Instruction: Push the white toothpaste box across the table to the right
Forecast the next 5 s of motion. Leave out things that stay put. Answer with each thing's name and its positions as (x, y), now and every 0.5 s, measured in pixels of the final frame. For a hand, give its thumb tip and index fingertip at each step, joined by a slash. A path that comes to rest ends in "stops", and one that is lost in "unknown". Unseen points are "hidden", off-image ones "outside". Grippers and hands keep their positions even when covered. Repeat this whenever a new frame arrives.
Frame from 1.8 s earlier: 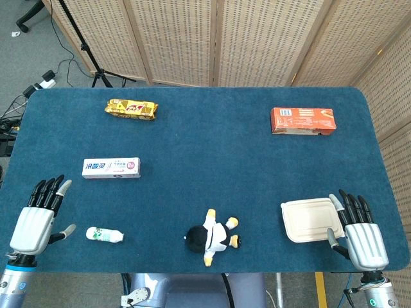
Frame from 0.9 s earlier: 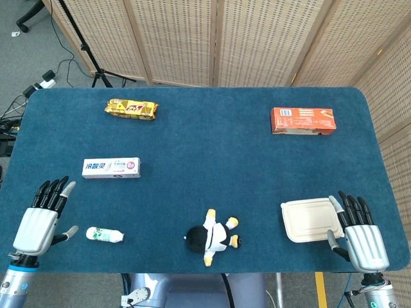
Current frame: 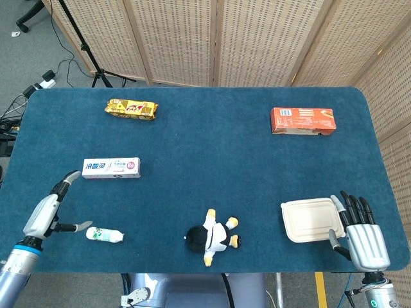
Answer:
white toothpaste box: (111, 168) (111, 168) (111, 168) (111, 168) (111, 168) (115, 168) (132, 171) (149, 172) (161, 173) (173, 174) (186, 175)
left robot hand: (91, 222)/(80, 172) (81, 197)/(66, 157) (80, 188)/(65, 154) (83, 186)/(67, 155) (90, 186)/(74, 156) (100, 188)/(86, 158) (117, 193)/(105, 162) (132, 196)/(122, 164) (143, 200)/(134, 166) (155, 202)/(146, 168) (166, 204)/(158, 169)
right robot hand: (331, 230)/(332, 196) (330, 229)/(331, 196) (330, 229)/(330, 196) (329, 230)/(329, 196) (328, 230)/(328, 196) (328, 230)/(327, 196) (328, 231)/(327, 197) stops

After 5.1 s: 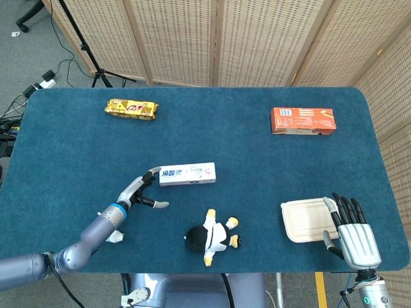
white toothpaste box: (187, 175) (198, 175) (212, 176) (221, 176) stops
left robot hand: (168, 203)/(161, 168) (179, 205)/(172, 169) (192, 207)/(186, 170) (202, 207)/(195, 170) (200, 204)/(194, 166) (161, 194)/(159, 148) (123, 208)/(125, 162) (94, 223)/(99, 178) (85, 232)/(89, 187) (83, 230)/(85, 185) (83, 230)/(85, 184)
right robot hand: (325, 231)/(324, 198) (324, 231)/(323, 198) (326, 230)/(325, 196) (327, 230)/(327, 196) (326, 230)/(326, 197) (327, 230)/(326, 196) (324, 231)/(323, 198) (320, 230)/(317, 197) (311, 223)/(302, 191) (268, 218)/(250, 187) (225, 215)/(207, 184)

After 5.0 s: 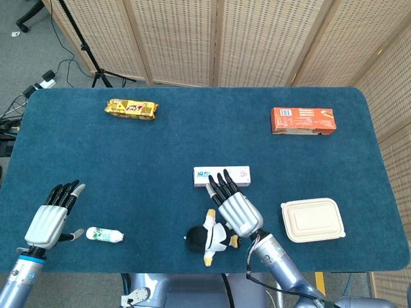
white toothpaste box: (222, 176) (222, 176) (222, 176) (222, 176) (223, 176) (228, 175) (238, 175) (252, 175) (262, 173) (272, 172) (278, 171)
right robot hand: (225, 215)/(207, 184) (207, 208)/(189, 182) (196, 206)/(179, 184) (191, 203)/(174, 183) (197, 196)/(182, 177) (208, 191)/(196, 171) (218, 187)/(205, 166) (231, 182)/(219, 161) (240, 178)/(229, 157) (246, 171)/(240, 152) (249, 164)/(249, 149)

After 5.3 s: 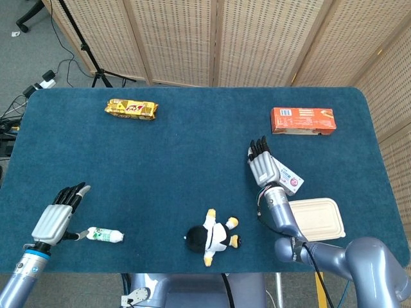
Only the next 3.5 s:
white toothpaste box: (280, 171) (280, 171) (283, 173) (291, 171) (296, 169) stops
right robot hand: (250, 164)/(249, 148) (247, 171)/(240, 151) (256, 169)/(250, 151) (265, 164)/(262, 148) (275, 160)/(272, 142) (275, 160)/(270, 142) (263, 175)/(249, 145) (281, 198)/(267, 165)

